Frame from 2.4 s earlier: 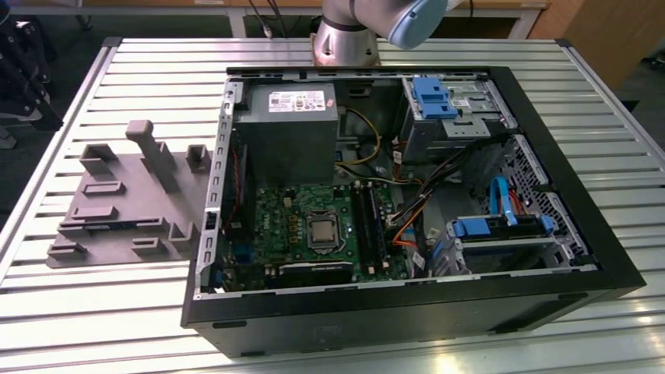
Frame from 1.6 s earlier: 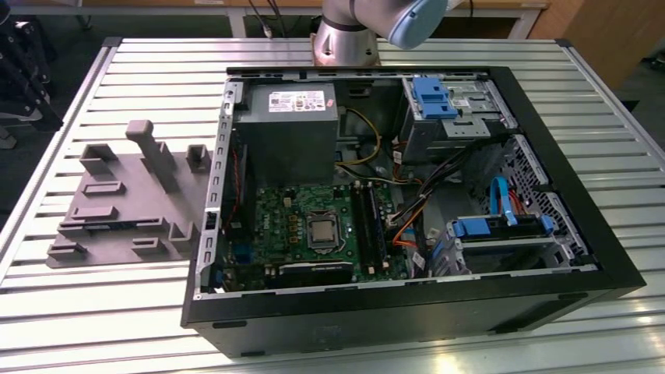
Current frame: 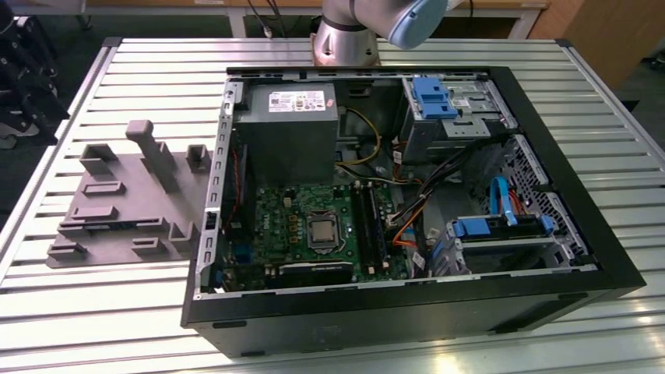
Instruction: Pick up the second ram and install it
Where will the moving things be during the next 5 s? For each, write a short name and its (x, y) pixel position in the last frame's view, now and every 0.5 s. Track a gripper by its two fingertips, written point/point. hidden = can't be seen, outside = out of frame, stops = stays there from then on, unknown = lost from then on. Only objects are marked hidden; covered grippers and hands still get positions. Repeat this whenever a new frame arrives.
gripper: (64, 126)/(53, 150) (68, 131)/(58, 156) (69, 132)/(58, 157) (69, 133)/(59, 157) (67, 135)/(56, 159) (68, 138)/(56, 162) (67, 142)/(58, 161) (68, 147)/(61, 162) (69, 153)/(62, 168) (71, 159)/(64, 174) (72, 161)/(65, 176)

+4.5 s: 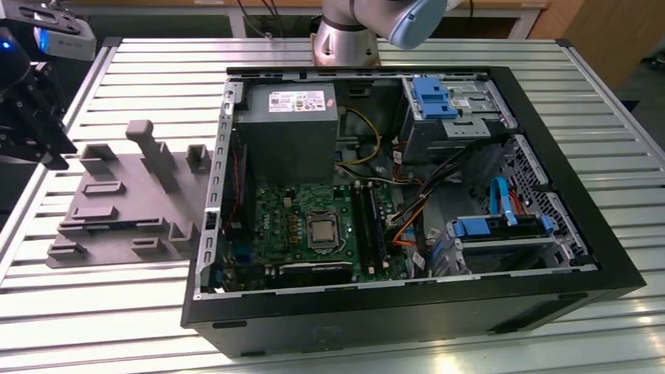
gripper: (71, 159)/(64, 174) (72, 161)/(65, 176) (72, 161)/(65, 176) (74, 161)/(65, 181) (77, 167)/(68, 187) (79, 174)/(71, 194) (81, 178)/(73, 198) (82, 179)/(74, 199) (85, 183)/(77, 202) (88, 187)/(81, 206) (91, 191)/(84, 210)

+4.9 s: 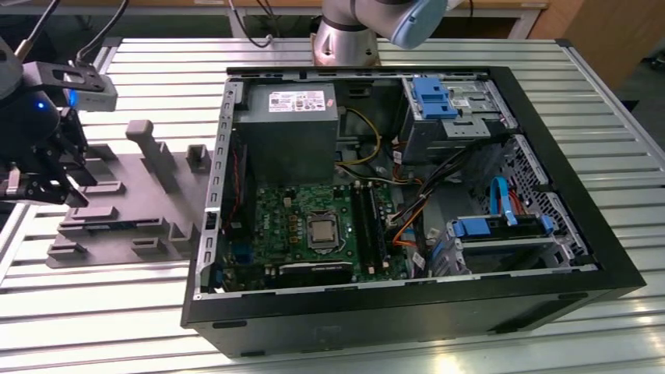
gripper: (91, 190)/(83, 210) (93, 193)/(85, 213) (93, 193)/(86, 213) (95, 196)/(87, 215) (97, 200)/(90, 220) (100, 204)/(92, 223) (102, 206)/(95, 225) (104, 209)/(97, 228) (105, 211)/(98, 229) stops

